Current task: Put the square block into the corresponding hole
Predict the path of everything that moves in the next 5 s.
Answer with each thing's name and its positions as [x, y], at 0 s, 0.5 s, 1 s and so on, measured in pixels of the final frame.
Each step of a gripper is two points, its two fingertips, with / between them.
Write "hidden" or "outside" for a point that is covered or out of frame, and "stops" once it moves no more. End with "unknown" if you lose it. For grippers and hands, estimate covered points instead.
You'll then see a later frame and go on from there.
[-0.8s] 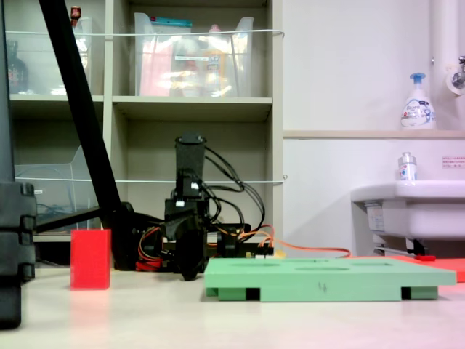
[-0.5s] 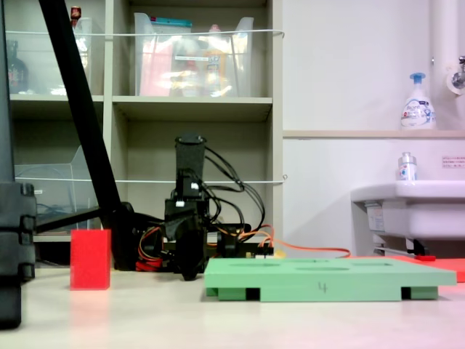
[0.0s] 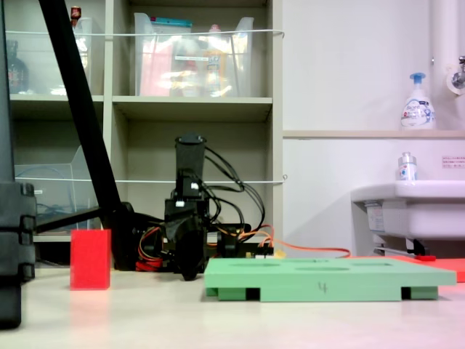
red square block: [90, 260] [90, 260] [90, 260] [90, 260] [90, 260] [95, 258] [101, 257] [114, 253] [205, 225] [302, 221] [338, 230]
black robot gripper: [187, 278]/[192, 278] [146, 249]/[190, 255] [130, 198]/[183, 202] [75, 185]/[150, 214] [52, 227]/[133, 258] [60, 243]/[130, 265] [72, 249]/[129, 262] [91, 250]/[136, 256] [184, 224]/[227, 226] [280, 224]/[324, 221] [316, 234]/[359, 228]

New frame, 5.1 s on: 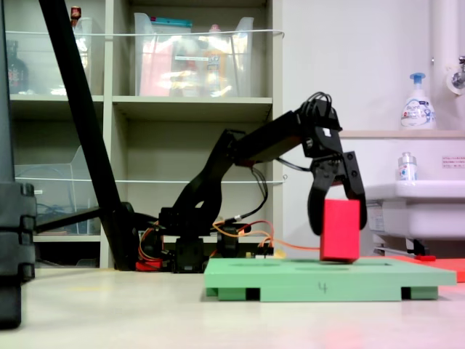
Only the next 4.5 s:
red square block: [340, 231] [359, 231] [365, 239] [372, 247] [372, 260] stops
black robot gripper: [318, 235]/[361, 229] [336, 236]/[379, 228] [342, 245]/[386, 236] [348, 254]/[392, 244] [334, 262]/[397, 256] [281, 143]/[359, 156] [192, 61]/[227, 67] [146, 92]/[154, 94] [180, 279]/[185, 279] [182, 279]/[186, 279]

